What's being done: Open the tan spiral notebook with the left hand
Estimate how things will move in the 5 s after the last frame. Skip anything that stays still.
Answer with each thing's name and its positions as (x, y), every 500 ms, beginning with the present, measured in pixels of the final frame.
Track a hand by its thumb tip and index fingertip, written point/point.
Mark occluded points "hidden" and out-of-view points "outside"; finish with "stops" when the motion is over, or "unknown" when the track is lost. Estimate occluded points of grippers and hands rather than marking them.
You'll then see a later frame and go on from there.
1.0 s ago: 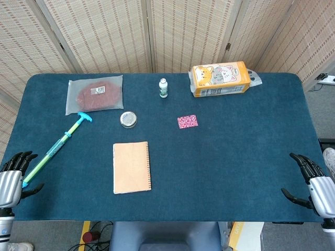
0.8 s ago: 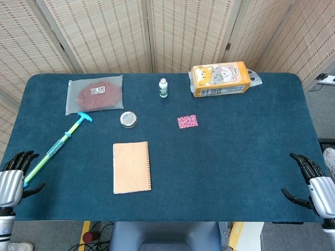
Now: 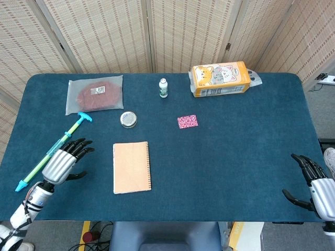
tan spiral notebook: (132, 167) (132, 167) (132, 167) (133, 167) (137, 167) (144, 163) (146, 162) (137, 165) (121, 165) (117, 167) (129, 170)
left robot hand: (86, 173)/(95, 150) (106, 173)/(119, 154) (113, 174)/(126, 157) (116, 174)/(128, 156) (119, 175)/(130, 157) (124, 170)/(135, 153) (130, 164)/(139, 157) (126, 161)/(131, 162) (116, 160)/(120, 162) (128, 163)/(134, 160) (140, 169)/(155, 149)
right robot hand: (283, 190)/(292, 154) (285, 191)/(294, 156) (284, 191)/(294, 155) (284, 190)/(295, 155) (285, 190)/(296, 155) (286, 190)/(297, 155) (288, 190)/(299, 155) (287, 190)/(299, 155) (286, 190)/(297, 155) (288, 192)/(300, 157) (290, 193)/(302, 158)

